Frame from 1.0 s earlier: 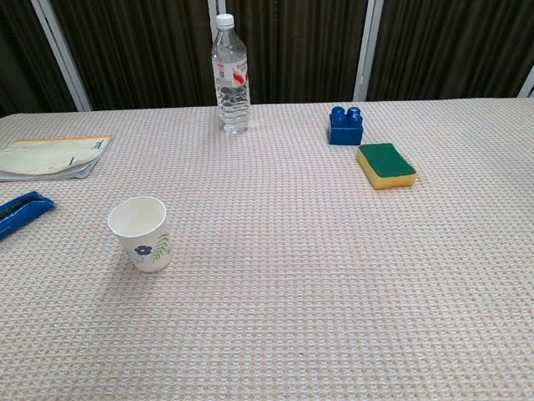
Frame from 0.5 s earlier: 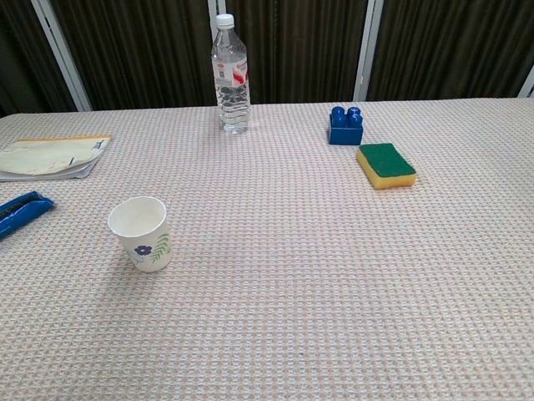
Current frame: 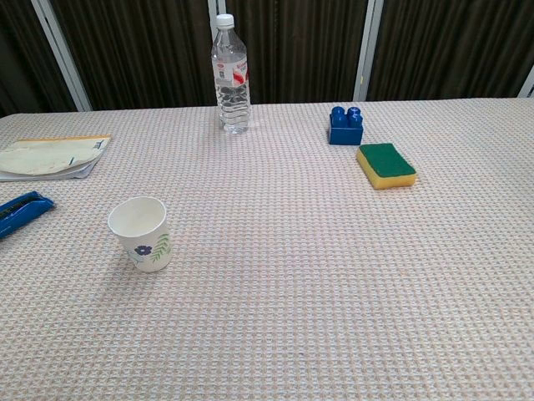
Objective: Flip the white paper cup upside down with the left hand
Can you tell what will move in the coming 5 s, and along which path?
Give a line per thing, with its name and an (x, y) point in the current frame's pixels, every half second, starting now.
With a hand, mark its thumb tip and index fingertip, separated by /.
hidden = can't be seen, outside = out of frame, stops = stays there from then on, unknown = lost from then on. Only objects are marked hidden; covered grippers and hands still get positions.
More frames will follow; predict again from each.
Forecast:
white paper cup with floral print: (143, 235) (143, 235) (144, 234) (147, 232) (155, 227) (145, 223) (113, 232) (111, 233) (108, 235) (144, 211) (179, 209)
left robot hand: outside (60, 217)/(95, 139) (115, 240)/(145, 179) (134, 242)/(153, 195) (145, 239)/(154, 194) (134, 240)/(145, 188) (99, 254)/(123, 196) (105, 254)/(127, 203) (120, 256)/(132, 216) (164, 228)/(166, 189) (198, 223)/(194, 182)

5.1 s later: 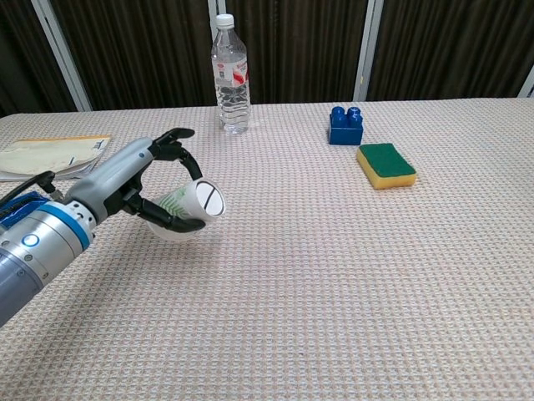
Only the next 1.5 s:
white paper cup with floral print: (185, 210) (174, 233) (162, 236) (158, 233)
left robot hand: (204, 224)/(199, 182) (186, 250)/(183, 204) (158, 256)/(153, 195) (145, 261)/(135, 183)

